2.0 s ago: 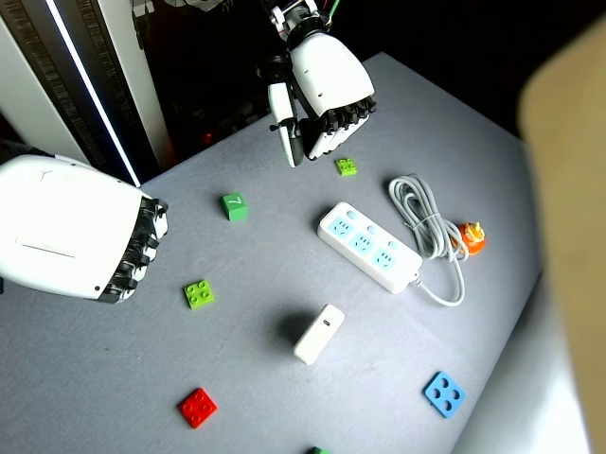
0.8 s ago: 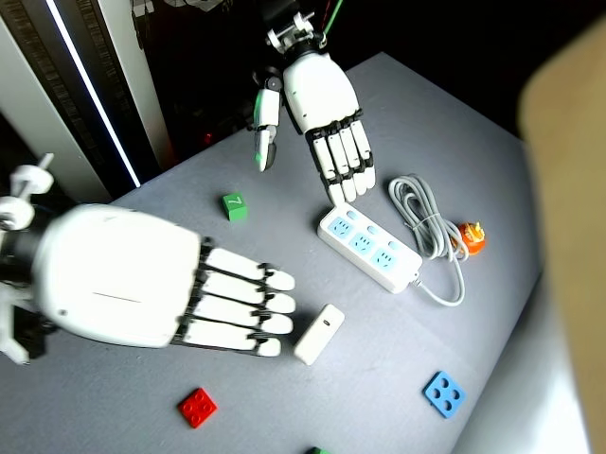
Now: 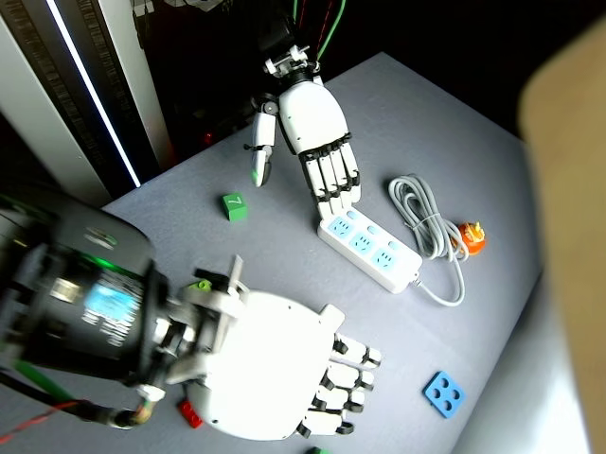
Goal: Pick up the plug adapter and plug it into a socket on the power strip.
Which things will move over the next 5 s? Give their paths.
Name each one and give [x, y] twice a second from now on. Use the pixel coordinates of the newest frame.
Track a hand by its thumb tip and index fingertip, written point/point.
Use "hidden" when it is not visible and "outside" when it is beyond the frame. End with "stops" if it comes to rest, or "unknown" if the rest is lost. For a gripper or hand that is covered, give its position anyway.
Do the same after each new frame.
left white robot hand: [295, 331]/[379, 359] [309, 331]/[393, 351] [301, 327]/[378, 354] [303, 327]/[386, 358] [301, 323]/[387, 347] [302, 324]/[370, 344] [303, 325]/[353, 340] [308, 324]/[344, 336] [325, 315]/[362, 327] [343, 306]/[380, 318] [356, 287]/[391, 301]
right white robot hand: [259, 185]/[329, 221] [259, 194]/[329, 226] [262, 198]/[330, 229] [262, 197]/[329, 228] [261, 200]/[329, 229] stops

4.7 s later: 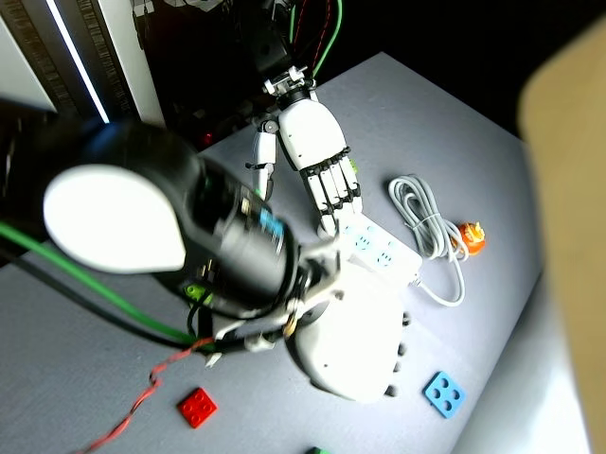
left white robot hand: [350, 303]/[387, 315] [360, 277]/[393, 292] [370, 252]/[400, 268] [378, 240]/[405, 258] [379, 244]/[407, 262] [377, 240]/[405, 259] [378, 240]/[406, 258] [379, 241]/[408, 259] [379, 243]/[408, 260] [376, 243]/[406, 260] [374, 243]/[404, 260]

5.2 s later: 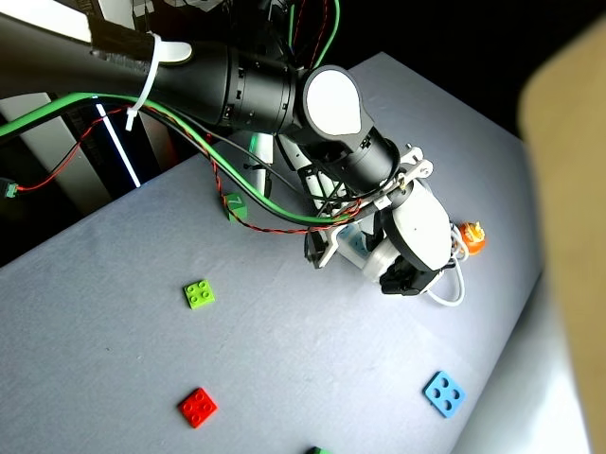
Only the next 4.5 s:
left white robot hand: [374, 243]/[402, 261] [373, 244]/[401, 262] [372, 244]/[401, 262] [371, 240]/[406, 270] [365, 229]/[419, 272] [342, 228]/[406, 269] [310, 235]/[374, 266] [278, 241]/[341, 263] [251, 242]/[299, 258] [227, 238]/[252, 252]
right white robot hand: [260, 202]/[329, 231] [260, 202]/[329, 231] [259, 202]/[329, 231] [259, 202]/[329, 231] [259, 202]/[328, 231] [262, 198]/[329, 225] [268, 191]/[331, 216] [273, 184]/[333, 206] [271, 175]/[323, 189] [265, 166]/[307, 167]

